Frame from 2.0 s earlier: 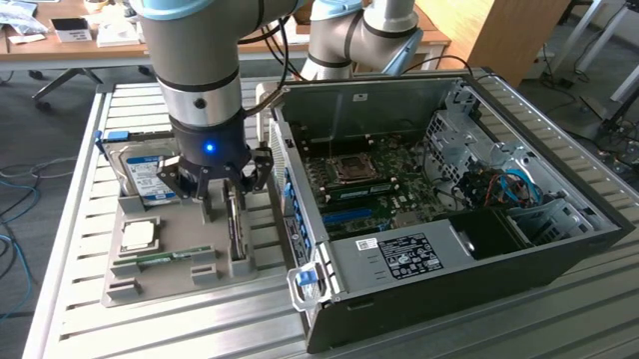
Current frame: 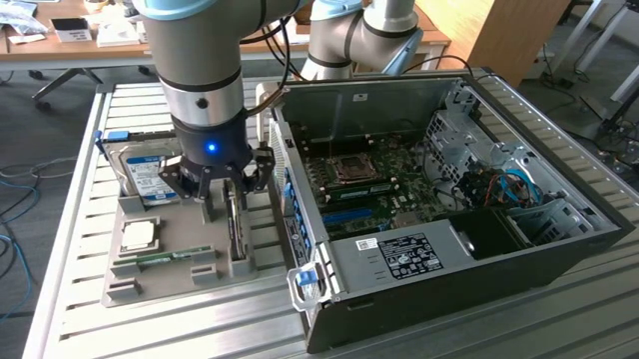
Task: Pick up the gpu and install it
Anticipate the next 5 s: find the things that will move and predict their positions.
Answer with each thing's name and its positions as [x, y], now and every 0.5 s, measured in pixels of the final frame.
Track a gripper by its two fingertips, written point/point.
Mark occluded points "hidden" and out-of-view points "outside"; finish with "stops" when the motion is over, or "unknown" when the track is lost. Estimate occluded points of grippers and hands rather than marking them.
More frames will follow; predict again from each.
gripper: [244, 208]/[213, 211] [245, 208]/[214, 211] [245, 208]/[214, 211] [245, 208]/[214, 212] [245, 211]/[215, 215] [245, 214]/[215, 218] [246, 216]/[216, 220] stops

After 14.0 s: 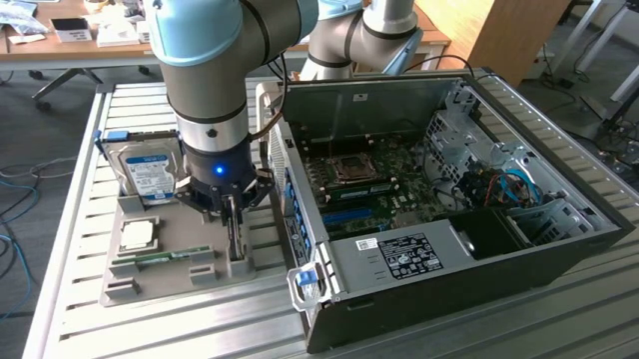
graphics card: [233, 217] [233, 216] [233, 215] [233, 214] [233, 212] [232, 209] [232, 207] [231, 203] [230, 199] [230, 196] [230, 192]
gripper: [239, 222]/[228, 224] [239, 222]/[228, 224] [239, 222]/[228, 223] [239, 220]/[228, 222] [239, 217]/[227, 219] [238, 214]/[227, 216] [238, 212]/[226, 214] [237, 209]/[226, 210] [237, 204]/[225, 206] [236, 201]/[224, 203] [236, 199]/[224, 200]

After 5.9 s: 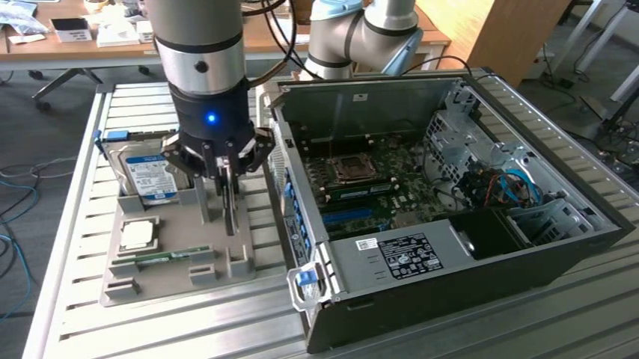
graphics card: [228, 185] [227, 181] [227, 176] [227, 175] [226, 172] [225, 169] [225, 165] [224, 160] stops
gripper: [235, 192]/[223, 193] [234, 186]/[222, 188] [234, 182]/[221, 183] [234, 181]/[221, 183] [234, 181]/[221, 182] [234, 177]/[220, 179] [233, 172]/[219, 173] [232, 167]/[218, 168] stops

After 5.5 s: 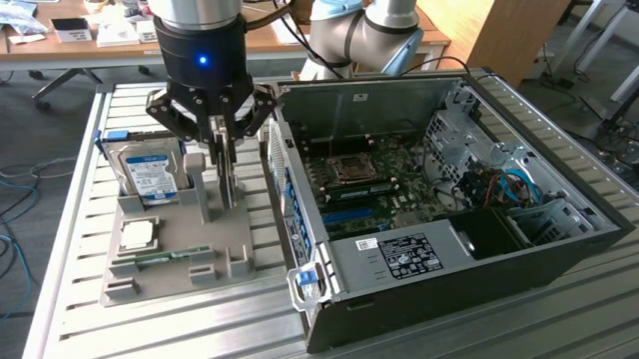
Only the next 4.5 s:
graphics card: [223, 154] [222, 149] [222, 145] [221, 142] [221, 141] [221, 139] [220, 137] [220, 132] [219, 127] [218, 122]
gripper: [231, 161]/[218, 162] [231, 157]/[217, 158] [230, 152]/[216, 153] [230, 148]/[215, 149] [230, 148]/[215, 149] [230, 147]/[215, 149] [229, 144]/[215, 145] [229, 140]/[214, 141] [228, 134]/[213, 135] [227, 129]/[212, 130]

